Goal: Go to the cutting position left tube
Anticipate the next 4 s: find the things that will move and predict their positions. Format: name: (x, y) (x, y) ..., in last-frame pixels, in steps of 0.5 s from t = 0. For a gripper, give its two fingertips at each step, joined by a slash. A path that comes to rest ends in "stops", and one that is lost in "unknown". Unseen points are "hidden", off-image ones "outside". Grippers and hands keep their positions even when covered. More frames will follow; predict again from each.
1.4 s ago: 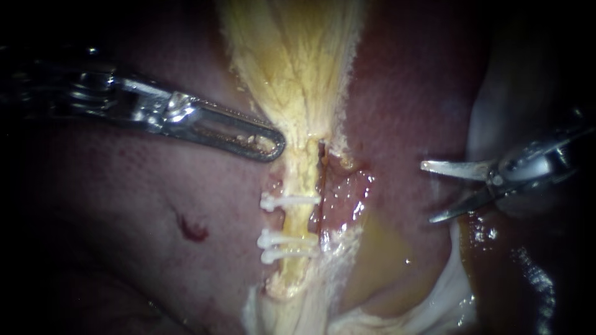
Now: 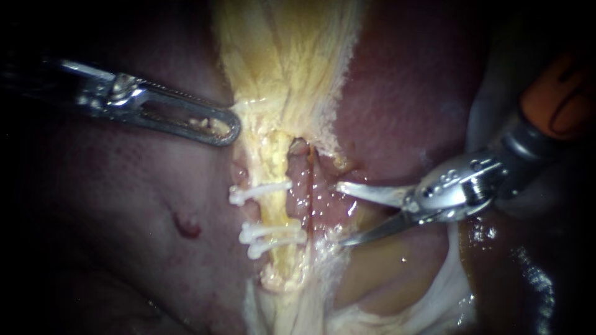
yellowish tube with white clips: (273, 210) (273, 210) (274, 210) (274, 210) (272, 210) (270, 212) (265, 216) (261, 221) (259, 223)
left gripper: (239, 128)/(237, 133) (241, 128)/(238, 133) (241, 128)/(238, 133) (242, 128)/(239, 134) (244, 128)/(242, 134) (248, 129)/(245, 135) (249, 131)/(246, 137) stops
right gripper (scissors): (336, 186)/(339, 244) (308, 189)/(309, 241) (292, 189)/(294, 236) (291, 189)/(291, 234) (284, 206)/(270, 248) (259, 209)/(240, 245) (229, 214)/(225, 257) (209, 221)/(217, 271) (205, 226)/(213, 277)

